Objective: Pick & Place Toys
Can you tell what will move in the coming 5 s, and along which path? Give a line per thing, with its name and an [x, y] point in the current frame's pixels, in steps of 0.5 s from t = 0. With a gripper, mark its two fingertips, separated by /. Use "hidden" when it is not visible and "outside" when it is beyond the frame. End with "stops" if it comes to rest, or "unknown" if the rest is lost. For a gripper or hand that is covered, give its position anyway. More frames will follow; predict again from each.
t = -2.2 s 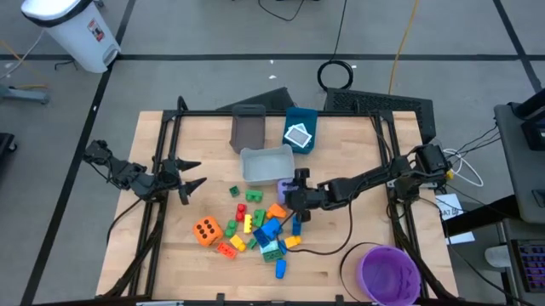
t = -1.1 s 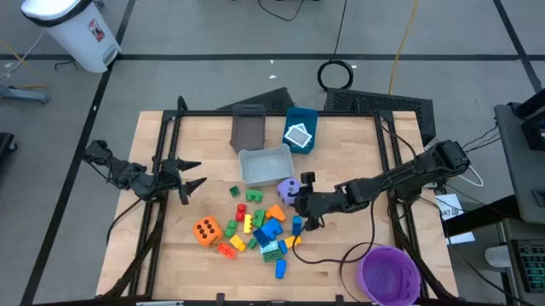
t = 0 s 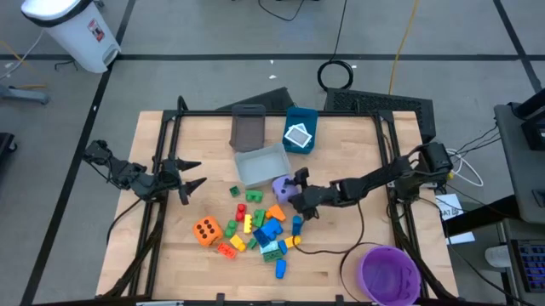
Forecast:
purple die: [285, 189] [284, 188] [284, 194] [274, 172] [278, 169] [281, 167] stops
robot's right gripper: [291, 199]/[288, 184] [292, 196]/[291, 188] [288, 202]/[287, 194] [278, 179]/[278, 171] [276, 171]/[276, 164] [282, 176]/[283, 170] [283, 178]/[284, 171] [281, 179]/[283, 168] [282, 178]/[285, 167] [290, 190]/[291, 178] [292, 185]/[293, 176]

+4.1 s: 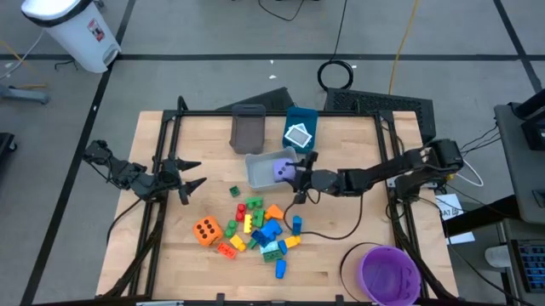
robot's right gripper: [283, 177]/[286, 165] [292, 191]/[292, 180] [293, 185]/[294, 176] [294, 182]/[295, 179] [294, 181]/[294, 181] [294, 181]/[294, 181] [294, 181]/[294, 180] [292, 182]/[293, 179] [294, 193]/[295, 179] [311, 212]/[308, 195] [311, 214]/[309, 198]

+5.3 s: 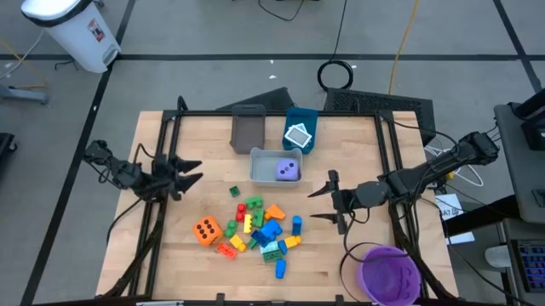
orange die: [208, 231] [209, 233] [209, 234] [210, 235] [217, 230] [223, 224] [235, 198] [251, 168] [258, 164] [260, 168] [261, 171]
robot's left gripper: [203, 163]/[203, 175] [203, 205]/[202, 210] [202, 218]/[205, 224] [201, 228]/[205, 236] [204, 232]/[205, 237] [210, 232]/[210, 237] [228, 188]/[227, 196] [248, 160]/[250, 167] [256, 159]/[257, 166] [259, 166]/[260, 176] [259, 160]/[265, 179]

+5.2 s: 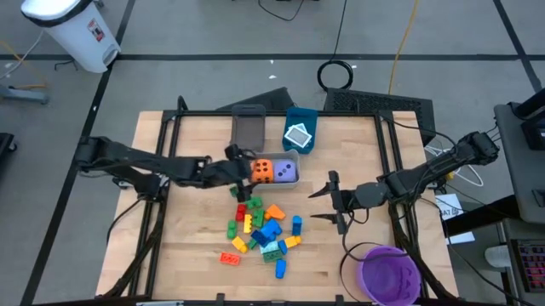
light blue sloped block: [296, 225] [296, 225] [295, 226] [293, 227] [293, 223] [294, 216] [297, 210] [301, 204] [299, 209] [298, 213] [297, 213]
robot's left gripper: [255, 158]/[261, 180] [231, 153]/[239, 170] [228, 157]/[234, 172] stops
robot's right gripper: [311, 214]/[309, 198] [303, 221]/[301, 205] [302, 248]/[297, 231] [301, 234]/[299, 218] [301, 247]/[297, 233] [300, 234]/[298, 220] [300, 220]/[301, 205] [307, 207]/[306, 193] [309, 221]/[307, 207] [305, 219]/[303, 205] [300, 218]/[298, 204]

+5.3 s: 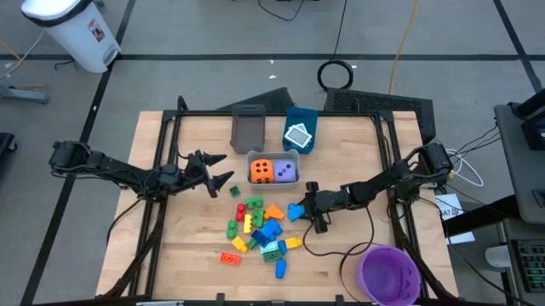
light blue sloped block: [295, 212] [294, 211] [293, 210] [292, 209] [292, 209] [291, 208] [289, 205] [289, 202] [290, 199] [291, 198] [288, 191]
robot's left gripper: [228, 157]/[234, 172] [228, 157]/[234, 171] [227, 157]/[233, 168] [227, 156]/[233, 168] [227, 157]/[234, 168] [227, 157]/[234, 168] [227, 157]/[234, 168] [230, 162]/[235, 173] [266, 180]/[269, 196] [293, 186]/[298, 203] [296, 191]/[298, 197]
robot's right gripper: [298, 216]/[296, 206] [294, 210]/[294, 208] [293, 213]/[293, 213] [295, 217]/[294, 210] [295, 222]/[295, 199] [292, 215]/[295, 194] [291, 214]/[292, 200] [290, 217]/[289, 203] [294, 206]/[295, 191] stops

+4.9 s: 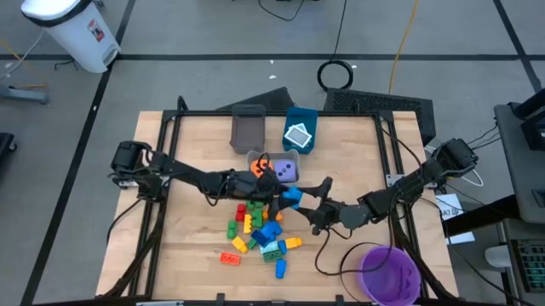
light blue sloped block: [291, 197] [273, 165] [254, 133] [250, 127] [256, 140] stops
yellow block: [293, 243] [293, 243] [293, 243] [293, 243] [293, 243] [293, 243] [293, 243] [293, 243] [297, 232] [299, 219] [299, 212]
small blue brick: [282, 247] [282, 247] [282, 247] [282, 247] [282, 247] [282, 247] [282, 247] [282, 247] [287, 245] [293, 244] [295, 243]
robot's left gripper: [296, 191]/[298, 200] [284, 157]/[287, 163] [251, 123]/[256, 125] [245, 122]/[257, 127] [256, 122]/[265, 131] [241, 129]/[247, 139] [243, 153]/[244, 169] [243, 157]/[244, 172] [243, 155]/[243, 170] [242, 152]/[242, 168] [256, 160]/[256, 178]
robot's right gripper: [295, 206]/[297, 191] [296, 205]/[301, 187] [299, 184]/[306, 165] [298, 180]/[304, 162] [298, 208]/[296, 188] [292, 221]/[288, 202] [293, 249]/[287, 231] [294, 253]/[289, 237] [296, 242]/[294, 236] [302, 223]/[301, 217] [295, 210]/[294, 204]

